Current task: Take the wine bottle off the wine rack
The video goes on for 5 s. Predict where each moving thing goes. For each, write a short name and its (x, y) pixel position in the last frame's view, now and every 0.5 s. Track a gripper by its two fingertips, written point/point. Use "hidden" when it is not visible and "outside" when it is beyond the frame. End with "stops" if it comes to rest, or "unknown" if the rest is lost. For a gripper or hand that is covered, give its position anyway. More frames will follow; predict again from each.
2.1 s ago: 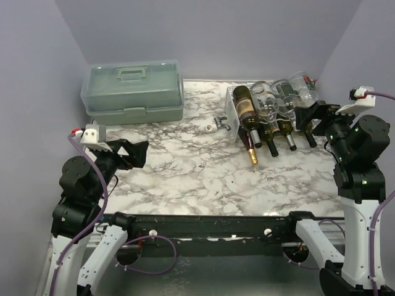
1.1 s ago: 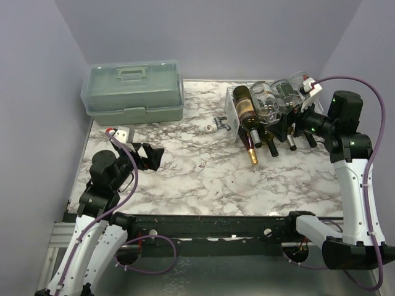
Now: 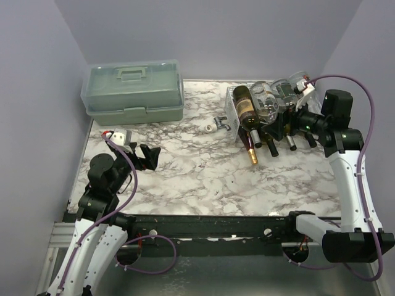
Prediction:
robot's left gripper: (137, 143)/(159, 147) (136, 142)/(159, 147) (136, 143)/(158, 147) (136, 143)/(158, 147) (136, 143)/(158, 147) (135, 142)/(158, 147) (135, 142)/(158, 147) (135, 142)/(158, 146) (135, 142)/(158, 146) (135, 142)/(158, 147) (154, 146)/(173, 159)
robot's right gripper: (263, 127)/(278, 116) (253, 133)/(269, 125) (246, 130)/(263, 125) (245, 133)/(258, 130) (246, 133)/(256, 130) (245, 134)/(256, 132) (244, 135)/(254, 133) (249, 136)/(254, 135) (251, 134)/(257, 134) (251, 134)/(257, 132) (250, 141)/(254, 138)

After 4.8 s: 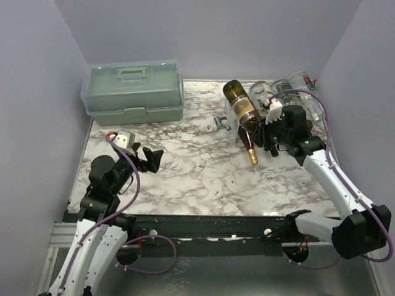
green wine bottle with brown label: (244, 111) (234, 123) (230, 137) (229, 152) (228, 162) (228, 163) (229, 164) (229, 164) (227, 166) (223, 171) (220, 172)
robot's left gripper: (142, 143)/(163, 150) (175, 156)/(187, 178) (190, 161)/(198, 187) (205, 156)/(209, 181) (219, 153)/(219, 177) (227, 154)/(223, 177) (227, 155)/(222, 176) (227, 154)/(222, 173) (225, 156)/(221, 175) (218, 164)/(218, 183) (213, 168)/(218, 186)
robot's right gripper: (251, 137)/(256, 135) (247, 147)/(251, 143) (249, 159)/(252, 154) (249, 172)/(251, 166) (248, 178)/(249, 173) (248, 179)/(249, 174) (249, 182)/(249, 176) (249, 182)/(250, 177) (247, 185)/(248, 175) (244, 185)/(245, 169) (245, 178)/(245, 160)

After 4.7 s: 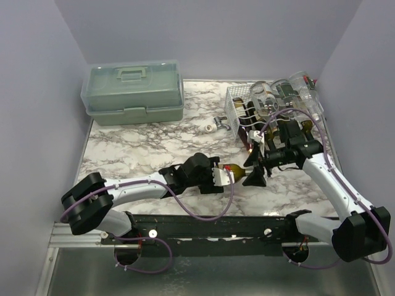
green wine bottle with brown label: (221, 173) (220, 171) (218, 169) (219, 166) (220, 164) (222, 167) (223, 168) (224, 169) (223, 165) (213, 140) (205, 112)
robot's left gripper: (215, 166)/(218, 184) (213, 167)/(220, 185) (210, 166)/(219, 183) (210, 166)/(220, 181) (214, 165)/(224, 180) (217, 167)/(227, 182) (219, 167)/(229, 182) (221, 168)/(231, 183) (211, 161)/(222, 176) (171, 140)/(189, 150) (154, 143)/(175, 154)
robot's right gripper: (243, 183)/(244, 166) (245, 163)/(243, 144) (245, 151)/(243, 130) (244, 148)/(243, 127) (241, 153)/(239, 135) (236, 151)/(233, 137) (234, 147)/(233, 142) (233, 144)/(233, 140) (227, 139)/(227, 134) (211, 121)/(212, 116) (198, 87)/(201, 83)

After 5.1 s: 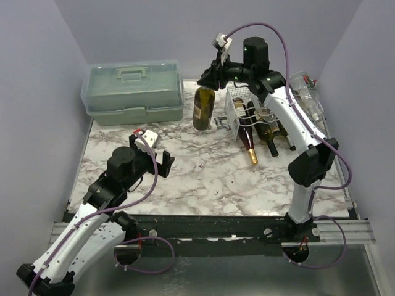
green wine bottle with brown label: (204, 105) (202, 101) (200, 97) stops
robot's left gripper: (153, 146)/(174, 157) (144, 146)/(167, 157) (143, 146)/(165, 156) (143, 146)/(165, 155) (143, 146)/(165, 155) (143, 146)/(165, 156) (144, 146)/(166, 157) (146, 146)/(168, 158) stops
robot's right gripper: (197, 82)/(200, 78) (194, 73)/(198, 69) (192, 77)/(196, 73) (189, 74)/(197, 67) (188, 76)/(202, 63) (197, 80)/(212, 66) (221, 97)/(237, 82) (255, 109)/(272, 98) (264, 119)/(281, 109) (264, 122)/(282, 112) (264, 123)/(282, 114)

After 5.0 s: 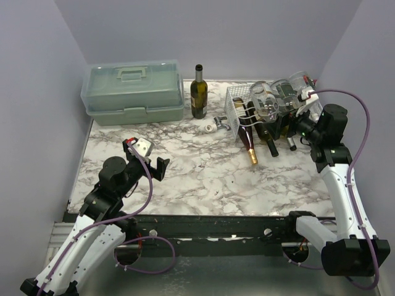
robot's right gripper: (264, 123)/(282, 114) (265, 122)/(284, 115) (267, 119)/(285, 114) (267, 121)/(282, 119) (264, 123)/(277, 122) (260, 125)/(272, 124) (264, 126)/(271, 125) (265, 127)/(272, 126) (266, 129)/(273, 128) stops

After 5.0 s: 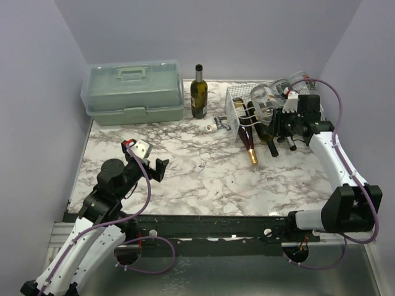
clear glass bottle: (267, 108) (267, 107) (270, 106) (268, 105) (264, 107) (256, 113) (245, 127) (232, 147) (226, 159) (228, 157) (226, 170)
robot's left gripper: (147, 147)/(169, 159) (147, 147)/(169, 159) (147, 147)/(169, 159) (147, 147)/(169, 159) (148, 147)/(169, 159) (159, 150)/(177, 166) (178, 158)/(188, 182) (205, 161)/(211, 188) (214, 160)/(219, 184) (197, 165)/(208, 190) (185, 168)/(198, 192)
robot's right gripper: (267, 130)/(275, 130) (267, 130)/(275, 129) (268, 129)/(276, 128) (267, 129)/(274, 129) (264, 129)/(271, 128) (261, 136)/(266, 134) (260, 146)/(264, 141) (250, 166)/(252, 159) (246, 176)/(248, 169) (256, 162)/(256, 154) (255, 157)/(249, 149)

